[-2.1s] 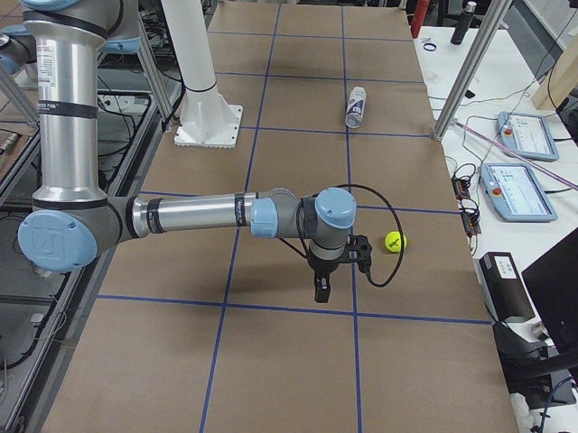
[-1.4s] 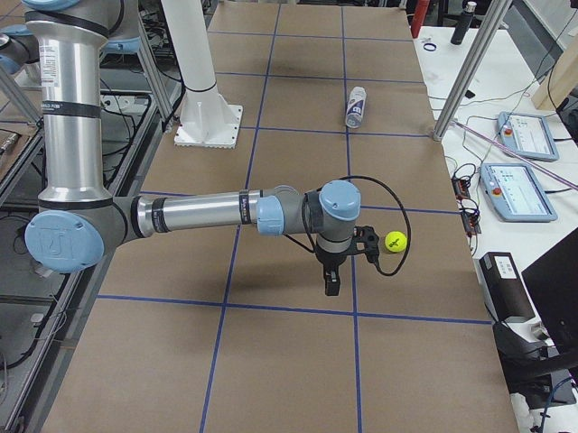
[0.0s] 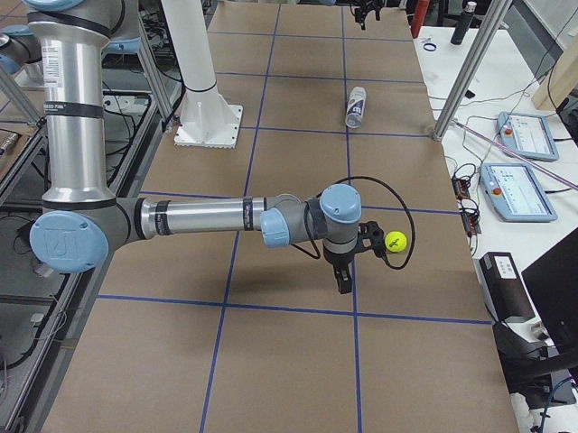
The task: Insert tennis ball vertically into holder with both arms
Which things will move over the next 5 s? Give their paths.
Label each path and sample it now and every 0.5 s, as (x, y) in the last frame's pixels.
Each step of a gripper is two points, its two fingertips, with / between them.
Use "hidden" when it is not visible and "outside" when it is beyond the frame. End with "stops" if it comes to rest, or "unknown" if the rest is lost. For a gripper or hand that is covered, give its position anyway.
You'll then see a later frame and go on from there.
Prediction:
clear tennis ball can: (356, 107) (356, 107) (356, 107) (356, 107) (356, 107) (355, 107) (352, 107) (353, 106) (354, 105) (354, 103) (348, 98)
robot's left gripper: (374, 24)/(360, 33) (376, 61)/(359, 69) (368, 86)/(348, 91) (363, 103)/(343, 107) (357, 112)/(338, 116) (359, 116)/(339, 120) (360, 118)/(340, 122) (358, 119)/(340, 123) (358, 119)/(342, 122) (365, 106)/(348, 112) (360, 93)/(345, 99)

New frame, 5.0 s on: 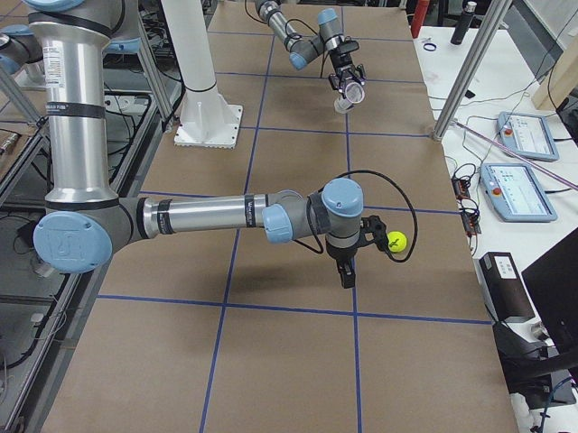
clear tennis ball can: (349, 97) (345, 102) (341, 106) (339, 109) stops
robot's left gripper: (361, 94)/(345, 100) (359, 84)/(345, 88) (353, 91)/(339, 94) (349, 96)/(335, 99) (349, 95)/(332, 100) (348, 95)/(330, 101) stops
robot's right gripper: (338, 256)/(346, 284) (340, 253)/(349, 281) (342, 251)/(351, 279) (342, 250)/(351, 279) (342, 250)/(351, 279) (342, 245)/(350, 273) (325, 214)/(327, 240) (295, 204)/(293, 226) (279, 203)/(276, 223) (267, 208)/(265, 226) (266, 209)/(264, 222)

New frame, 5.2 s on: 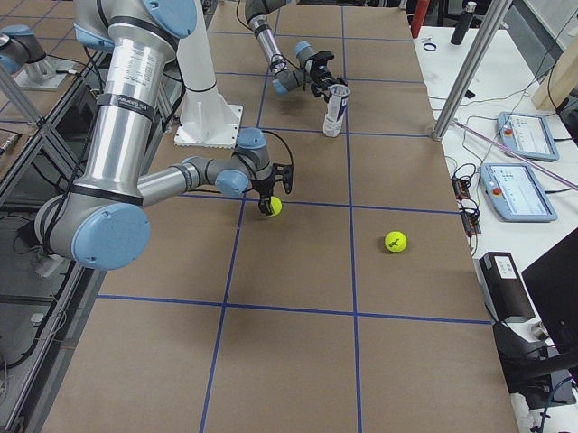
yellow tennis ball: (272, 207) (302, 160) (327, 118) (338, 89) (344, 73) (348, 62) (346, 64) (342, 72) (336, 94) stops
robot's left gripper: (345, 97)/(328, 103) (344, 98)/(327, 104) (341, 103)/(323, 108) (339, 105)/(321, 111) (337, 106)/(320, 112) (340, 105)/(322, 110) stops
robot's right gripper: (272, 201)/(270, 215) (305, 160)/(302, 174) (327, 109)/(323, 122) (343, 74)/(339, 86) (352, 59)/(347, 70) (348, 60)/(344, 70) (343, 64)/(339, 74) (342, 67)/(338, 77) (341, 64)/(335, 78) (342, 70)/(338, 85) (370, 116)/(374, 133)

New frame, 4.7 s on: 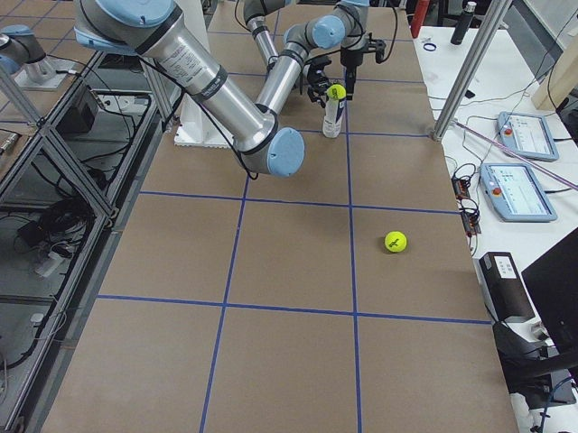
yellow tennis ball: (336, 94) (336, 94) (336, 94) (336, 94) (336, 94) (336, 94) (336, 94) (336, 94) (336, 94) (334, 106) (332, 123)
yellow tennis ball: (396, 242) (396, 242) (396, 242) (396, 242) (393, 211) (390, 179) (387, 147) (367, 115) (346, 82) (338, 76) (335, 80)
robot's right gripper: (350, 85)/(349, 100) (385, 140)/(392, 157) (401, 205)/(413, 224) (395, 233)/(408, 251) (387, 238)/(400, 255) (394, 210)/(401, 223) (381, 141)/(383, 155) (357, 78)/(354, 90) (341, 70)/(338, 81) (333, 82)/(331, 92) (332, 82)/(330, 92)

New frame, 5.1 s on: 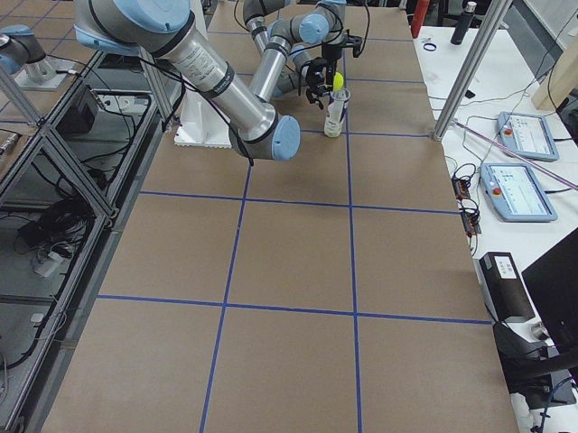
yellow tennis ball: (334, 81) (335, 86) (336, 91) (335, 96) (335, 101) (334, 108) (333, 112) hidden hidden hidden (333, 112)
robot's left gripper: (340, 104)/(323, 110) (340, 104)/(323, 110) (340, 104)/(323, 110) (340, 104)/(323, 110) (340, 104)/(322, 110) (340, 103)/(323, 109) (345, 91)/(328, 97) (343, 78)/(326, 84) (349, 51)/(335, 60) (353, 30)/(342, 40) (351, 10)/(341, 18)
robot's right gripper: (332, 82)/(331, 92) (333, 77)/(331, 91) (334, 79)/(334, 90) (336, 86)/(337, 94) (339, 86)/(339, 87) (350, 83)/(350, 88) (370, 98)/(375, 114) (381, 150)/(392, 169) (370, 204)/(379, 229) (346, 258)/(352, 288) (330, 278)/(335, 310)

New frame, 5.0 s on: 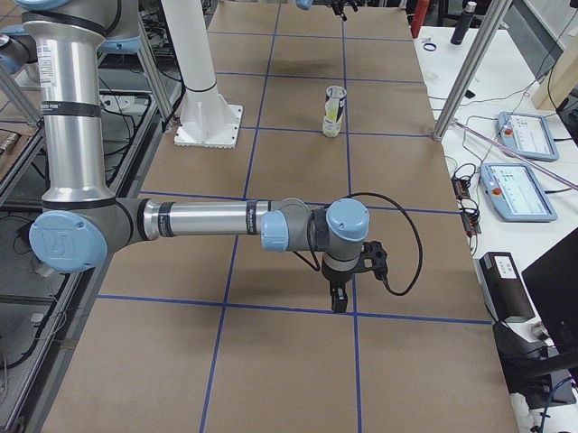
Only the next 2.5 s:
robot's left gripper: (351, 11)/(341, 19) (343, 4)/(336, 11) (330, 4)/(326, 10) outside/(320, 6) stops
robot's right gripper: (330, 278)/(335, 309) (326, 282)/(330, 314) (322, 283)/(325, 315) (318, 284)/(320, 316) stops

